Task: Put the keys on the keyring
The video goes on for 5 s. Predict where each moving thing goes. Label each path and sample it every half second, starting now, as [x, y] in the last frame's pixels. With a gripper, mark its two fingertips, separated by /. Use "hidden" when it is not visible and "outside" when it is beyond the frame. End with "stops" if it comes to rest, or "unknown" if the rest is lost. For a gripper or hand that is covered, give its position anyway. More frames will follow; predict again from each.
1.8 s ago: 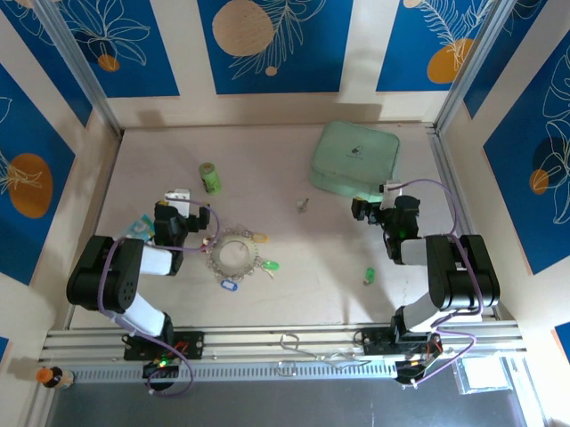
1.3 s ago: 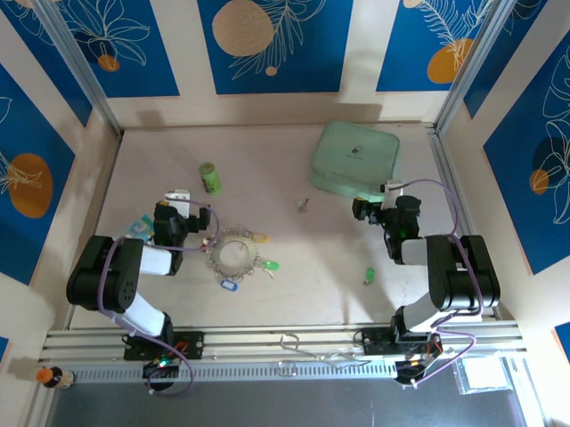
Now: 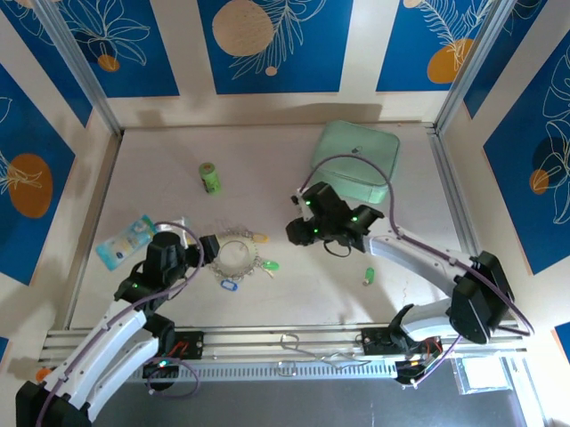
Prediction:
large metal keyring with tagged keys: [235, 255] [235, 255] [235, 255] [235, 255] [235, 256] [235, 256] [235, 257] [235, 257] [236, 258] [247, 260] [261, 263]
robot's left gripper: [190, 241]/[213, 238] [179, 276]/[200, 266] [175, 284]/[195, 273] [176, 284]/[195, 274] [177, 284]/[194, 274] [177, 284]/[194, 275] [176, 284]/[194, 274] [176, 284]/[194, 274] [178, 281]/[196, 272] [193, 244]/[210, 242] [211, 206]/[227, 215]
robot's right gripper: [292, 232]/[301, 228] [263, 256]/[268, 252] [248, 262]/[255, 257] [249, 263]/[255, 258] [251, 265]/[256, 260] [251, 269]/[257, 262] [253, 268]/[260, 261] [255, 265]/[259, 261] [256, 263]/[256, 263] [259, 250]/[259, 249] [272, 228]/[272, 228]

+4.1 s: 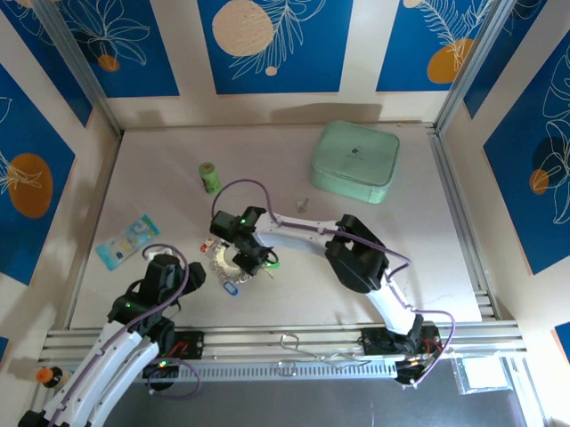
large metal keyring with tagged keys: [236, 258] [250, 261] [265, 264] [276, 267] [269, 273] [271, 275] stops
robot's left gripper: [181, 278]/[199, 270] [194, 230]/[210, 230] [218, 206]/[232, 216] [254, 241]/[257, 248] [264, 251]/[265, 257] [267, 257]/[267, 257] [266, 260]/[266, 260] stops
robot's right gripper: [257, 263]/[258, 262] [262, 246]/[262, 246] [273, 231]/[274, 230] [273, 240]/[273, 240] [268, 251]/[268, 251] [266, 254]/[266, 253] [280, 246]/[281, 231] [279, 257]/[279, 248] [271, 263]/[271, 253] [268, 258]/[268, 257] [270, 259]/[270, 258]

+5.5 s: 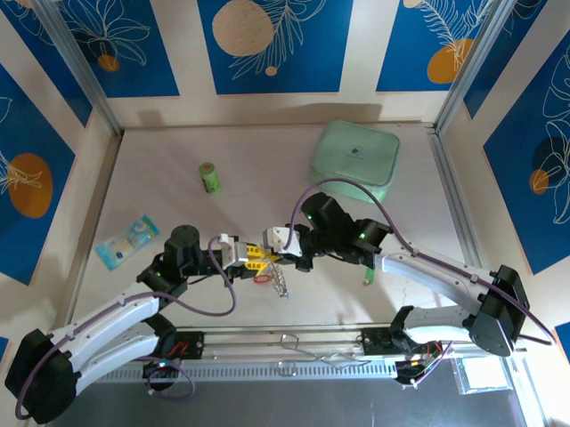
robot's right gripper: [271, 256]/[271, 255] [270, 261]/[270, 260] [275, 258]/[274, 248] [280, 266]/[280, 264] [276, 263]/[276, 257] [277, 262]/[277, 257] [278, 263]/[278, 256] [274, 265]/[274, 261] stops

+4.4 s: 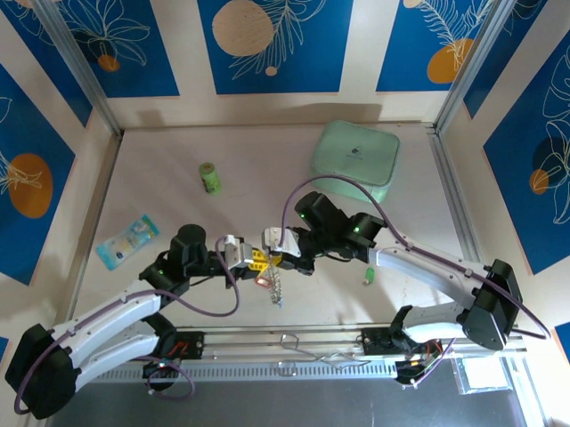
robot's right gripper: [275, 261]/[275, 261] [275, 266]/[275, 266] [281, 267]/[281, 260] [281, 271]/[281, 266] [280, 270]/[280, 266] [278, 268]/[279, 261] [277, 268]/[277, 265] [276, 267]/[276, 267] [277, 268]/[278, 253] [305, 247]/[314, 238] [307, 253]/[316, 243]

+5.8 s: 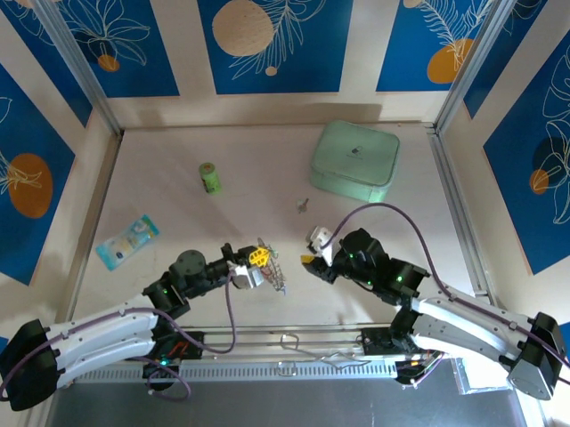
large metal keyring with tagged keys: [272, 265] [271, 265] [278, 279] [281, 284] [282, 282] [282, 279] [279, 273] [277, 268] stops
robot's left gripper: [267, 251]/[267, 252] [265, 247]/[266, 247] [276, 264]/[276, 265] [280, 268]/[280, 269] [280, 268]/[280, 268] [279, 263]/[279, 264] [276, 256]/[276, 257] [274, 252]/[274, 252] stops
robot's right gripper: [304, 256]/[310, 246] [324, 249]/[334, 246] [296, 272]/[297, 257] [292, 281]/[291, 267] [290, 286]/[288, 272] [293, 296]/[289, 282] [307, 265]/[313, 258] [360, 268]/[372, 272] [368, 276]/[383, 282] [361, 276]/[377, 283] [364, 277]/[373, 281]

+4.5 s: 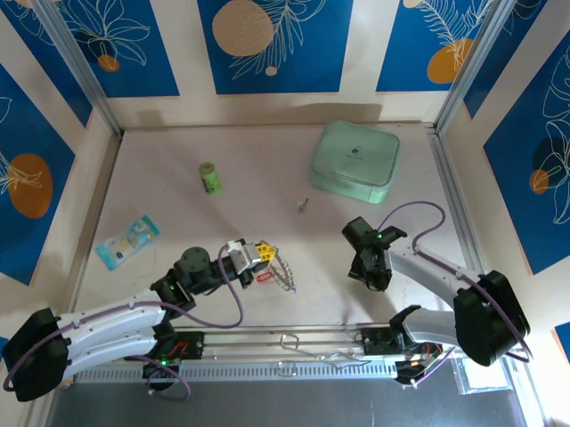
key with green tag: hidden hidden hidden hidden hidden hidden hidden hidden hidden [341, 260] [321, 252]
robot's left gripper: [274, 251]/[274, 251] [273, 252]/[274, 253] [273, 252]/[273, 252] [270, 251]/[270, 251] [270, 251]/[270, 251] [270, 251]/[270, 251] [270, 251]/[270, 251] [270, 251]/[270, 251] [270, 251]/[270, 251] [268, 249]/[268, 249] [265, 243]/[265, 243]
robot's right gripper: [361, 276]/[377, 283] [364, 277]/[373, 281] [358, 276]/[358, 276] [347, 275]/[348, 275] [343, 276]/[349, 276] [345, 275]/[350, 275] [346, 277]/[350, 276] [346, 277]/[350, 276] [348, 277]/[349, 277] [343, 254]/[344, 254] [323, 238]/[324, 238]

